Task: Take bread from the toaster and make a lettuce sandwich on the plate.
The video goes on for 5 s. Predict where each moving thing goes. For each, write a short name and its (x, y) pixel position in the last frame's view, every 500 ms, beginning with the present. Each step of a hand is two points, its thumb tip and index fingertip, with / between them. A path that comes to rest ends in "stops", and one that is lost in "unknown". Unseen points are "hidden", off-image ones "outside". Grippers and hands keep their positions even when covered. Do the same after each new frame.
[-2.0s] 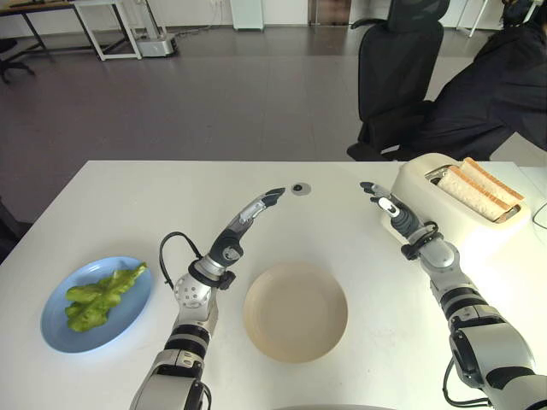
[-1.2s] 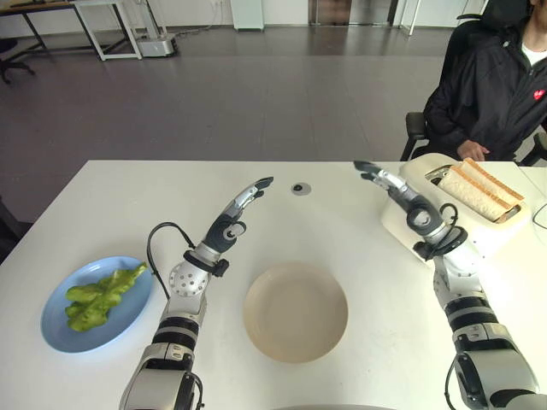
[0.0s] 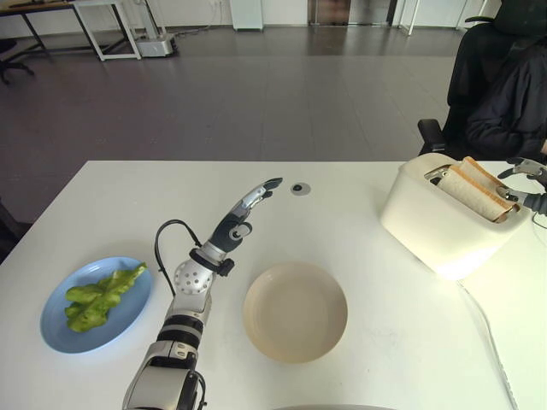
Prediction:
white bread slice: (484, 195) (486, 176) (489, 139) (384, 208) (306, 278) (294, 305) (297, 310) stops
green lettuce leaf: (100, 297) (100, 297) (100, 297) (100, 297) (100, 297) (102, 297) (104, 298) (103, 300) (102, 301) (102, 300) (128, 297)
left robot hand: (249, 229)/(282, 179) (238, 226)/(273, 174) (217, 217)/(254, 163) (155, 250)/(168, 207) (117, 278)/(102, 253) (115, 295)/(97, 274) (112, 303)/(105, 280) (110, 295)/(106, 274) (120, 293)/(114, 272) (126, 292)/(123, 272) (149, 289)/(153, 275)
right robot hand: (497, 190)/(498, 177) (502, 174)/(505, 158) (520, 137)/(524, 116) (412, 207)/(401, 188) (329, 276)/(314, 264) (339, 320)/(302, 282) (353, 333)/(304, 281) (354, 333)/(303, 279) (354, 334)/(303, 280) (355, 335)/(303, 282) (357, 326)/(308, 272)
human hand on the left: outside outside outside (517, 132)/(518, 141) (500, 122)/(499, 131) (490, 117)/(488, 125) (491, 118)/(489, 128) (495, 123)/(493, 132) (492, 119)/(491, 128) stops
human hand on the right: outside outside outside (529, 137)/(529, 145) (514, 127)/(500, 134) (503, 123)/(483, 128) (503, 124)/(487, 131) (509, 125)/(494, 135) (500, 121)/(488, 130) (498, 120)/(485, 127) (509, 122)/(489, 130)

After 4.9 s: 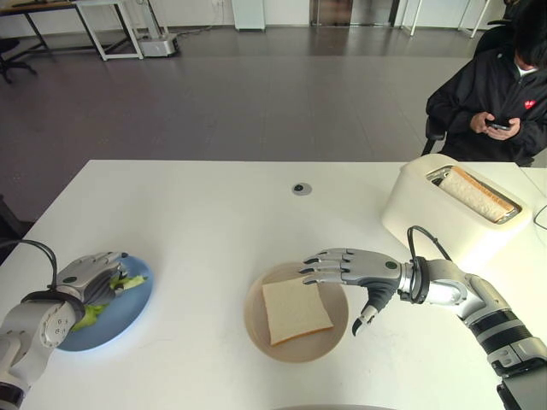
white bread slice: (470, 202) (470, 202) (470, 202) (470, 202) (470, 202) (470, 202) (440, 177) (402, 176) (330, 263) (299, 296) (296, 294)
green lettuce leaf: (100, 299) (205, 290) (290, 289) (290, 298) stops
left robot hand: (122, 286)/(125, 272) (223, 297)/(230, 283) (303, 309)/(316, 296) (308, 344)/(323, 300) (302, 333)/(316, 269) (279, 280)/(296, 218) (260, 294)/(285, 214) (249, 314)/(282, 220) (271, 356)/(313, 264) (277, 380)/(315, 302) (279, 370)/(313, 308)
right robot hand: (355, 335)/(303, 282) (362, 300)/(322, 246) (367, 273)/(337, 218) (368, 275)/(337, 220) (389, 257)/(366, 206) (476, 202)/(483, 181) (458, 169)/(460, 145) (427, 157)/(423, 134) (344, 235)/(334, 221) (306, 270)/(289, 260) (307, 275)/(293, 260)

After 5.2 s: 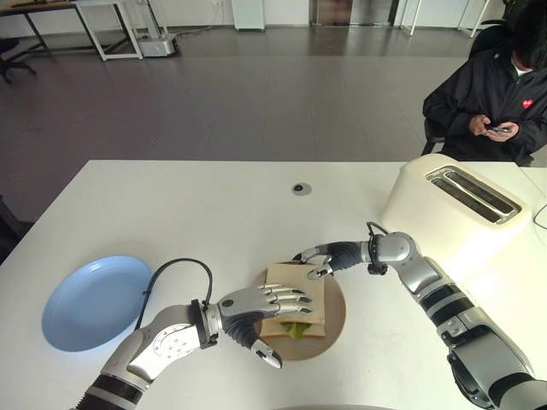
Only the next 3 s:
white bread slice: (293, 308) (300, 286) (310, 269) (310, 259) (311, 214) stops
white bread slice: (295, 293) (301, 272) (310, 254) (311, 244) (313, 202) stops
green lettuce leaf: (290, 298) (297, 277) (304, 259) (305, 249) (308, 206) stops
round beige plate: (295, 311) (302, 288) (309, 269) (310, 259) (311, 214) stops
left robot hand: (280, 366)/(312, 310) (286, 321)/(310, 277) (279, 274)/(288, 245) (274, 313)/(281, 304) (282, 253)/(286, 242) (230, 232)/(273, 188) (212, 237)/(253, 178)
right robot hand: (308, 277)/(294, 260) (371, 215)/(351, 183) (378, 278)/(362, 247) (355, 312)/(344, 301) (333, 244)/(322, 225) (403, 220)/(338, 180) (410, 213)/(338, 177)
human hand on the left: (490, 122)/(490, 131) (495, 121)/(492, 130) (493, 122)/(492, 131) (490, 122)/(490, 130) (492, 120)/(490, 128) (495, 118)/(492, 128) (545, 138)/(545, 151)

